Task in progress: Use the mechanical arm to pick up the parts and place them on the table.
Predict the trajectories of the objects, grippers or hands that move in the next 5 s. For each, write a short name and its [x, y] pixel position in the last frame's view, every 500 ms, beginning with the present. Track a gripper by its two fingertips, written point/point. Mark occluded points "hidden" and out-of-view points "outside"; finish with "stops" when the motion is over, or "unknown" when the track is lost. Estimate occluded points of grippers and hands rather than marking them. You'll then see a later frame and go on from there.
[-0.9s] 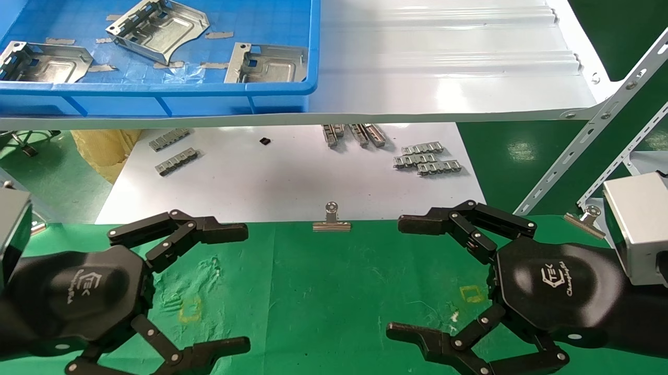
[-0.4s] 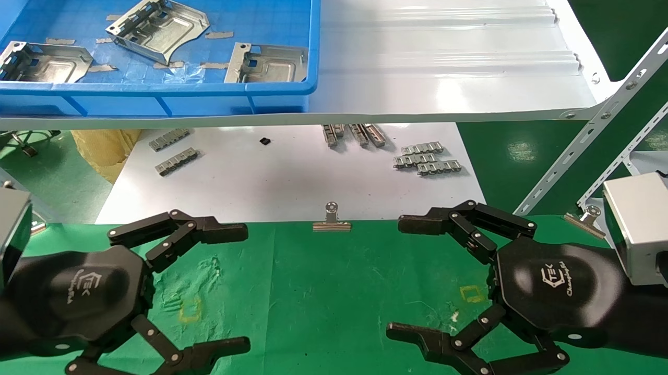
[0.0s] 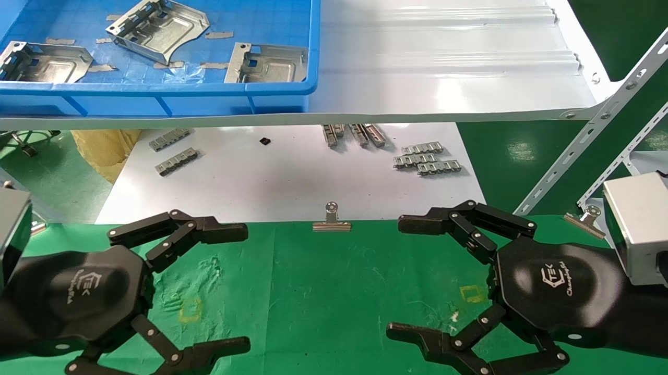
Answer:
stamped silver metal bracket: [159, 27] [159, 27] [159, 27] [159, 27] [159, 27] [159, 27] [159, 27] [159, 27] [159, 27] [159, 23] [159, 4]
robot's left gripper: [250, 324]/[247, 233] [250, 324]/[247, 233] [250, 324]/[247, 233] [250, 324]/[247, 233] [250, 323]/[247, 233] [256, 232]/[243, 160] [221, 6]/outside [178, 7]/outside [161, 7]/outside [148, 5]/outside outside
robot's right gripper: [431, 316]/[431, 233] [431, 316]/[431, 233] [430, 315]/[431, 233] [423, 305]/[425, 239] [416, 287]/[417, 252] [413, 273]/[413, 264] [413, 270]/[413, 266] [413, 271]/[413, 265] [414, 282]/[415, 256] [422, 303]/[423, 241] [430, 314]/[430, 234]

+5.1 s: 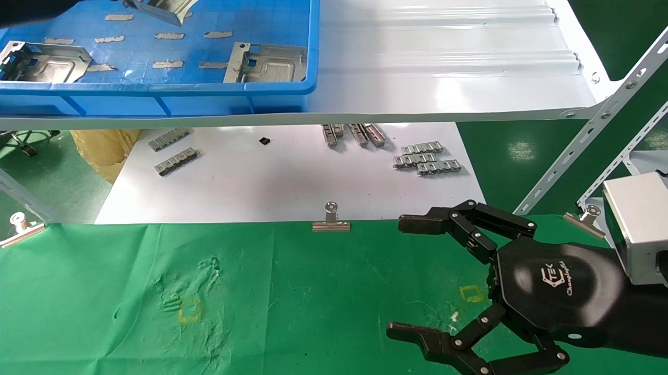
stamped silver metal bracket: [159, 0] [229, 72] [209, 219] [181, 292] [183, 307] stops
robot's left gripper: outside [219, 40]/[216, 33] [208, 163]/[206, 155] [195, 260]/[196, 253] [196, 277]/[197, 269] [203, 258]/[201, 241] [205, 261]/[199, 226] [220, 257]/[209, 209] [233, 256]/[221, 201] [243, 274]/[233, 207] [250, 323]/[247, 233]

